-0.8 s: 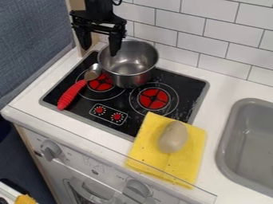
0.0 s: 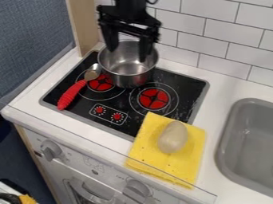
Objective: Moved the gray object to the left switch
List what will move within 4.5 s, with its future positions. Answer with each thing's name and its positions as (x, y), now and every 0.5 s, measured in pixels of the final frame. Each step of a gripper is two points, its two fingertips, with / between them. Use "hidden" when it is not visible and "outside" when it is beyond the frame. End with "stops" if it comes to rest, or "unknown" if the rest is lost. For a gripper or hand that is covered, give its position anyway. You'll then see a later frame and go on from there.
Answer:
gray potato: (173, 137) (173, 137) (173, 137) (172, 134) (172, 131) (143, 118) (96, 99) (80, 95) (87, 101) (91, 101)
black robot gripper: (112, 51)/(142, 62) (130, 92)/(165, 112) (148, 122)/(184, 140) (151, 126)/(184, 143) (153, 130)/(184, 146) (127, 121)/(155, 134) (82, 104)/(108, 113) (67, 100)/(92, 108) (73, 99)/(99, 108) (75, 86)/(102, 94)

